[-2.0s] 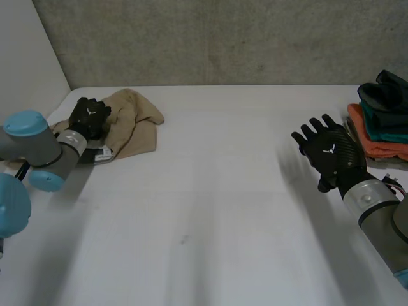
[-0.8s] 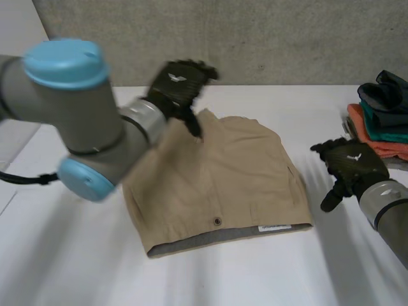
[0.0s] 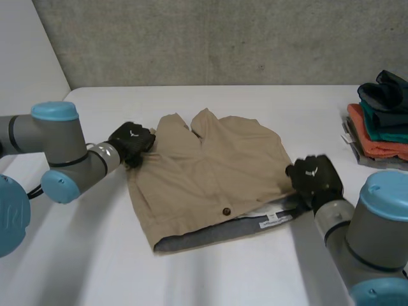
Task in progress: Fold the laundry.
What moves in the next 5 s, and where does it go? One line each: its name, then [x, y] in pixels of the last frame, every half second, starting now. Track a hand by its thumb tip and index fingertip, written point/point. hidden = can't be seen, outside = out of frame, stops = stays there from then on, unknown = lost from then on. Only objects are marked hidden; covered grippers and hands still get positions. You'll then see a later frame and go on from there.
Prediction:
tan shorts: [212, 180] [242, 173] [241, 179] [241, 178] [238, 158] [234, 150] [230, 182] [226, 214] [228, 210] [234, 177] [229, 182]
left robot hand: [135, 166]/[151, 146] [189, 194]/[202, 166] [154, 219]/[172, 171] [147, 212]/[162, 176] [135, 159]/[147, 138] [117, 112]/[130, 89] [136, 186]/[147, 169] [156, 261]/[164, 249] [170, 235]/[180, 221] [177, 132]/[194, 96] [187, 136]/[208, 67]
right robot hand: [300, 195]/[289, 173] [289, 102]/[278, 78] [317, 184]/[301, 133] [307, 235]/[290, 189] [309, 177]/[296, 152] [327, 103]/[311, 79] [324, 161]/[308, 141] [321, 220]/[306, 204] [317, 216]/[303, 195] [313, 175]/[300, 140] [308, 221]/[295, 174]

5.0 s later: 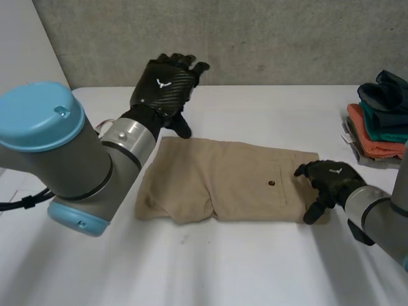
tan shorts: [229, 182] [238, 193] [245, 201] [246, 202] [245, 202] [244, 202] [235, 173] [330, 83] [387, 96] [388, 100] [389, 98]
left robot hand: [187, 136]/[208, 67] [181, 134]/[201, 61] [189, 140]/[209, 67] [235, 171]/[258, 110] [217, 173]/[238, 112] [259, 161]/[317, 84] [258, 159]/[321, 84] [261, 123]/[326, 21] [261, 133]/[325, 36] [229, 143]/[284, 56] [143, 154]/[177, 87]
right robot hand: [308, 221]/[295, 174] [252, 212]/[239, 184] [224, 201]/[211, 178] [289, 184]/[276, 127] [292, 189]/[271, 131] [261, 243]/[240, 182] [257, 192]/[243, 161] [339, 87]/[321, 68] [373, 106]/[346, 93] outside outside

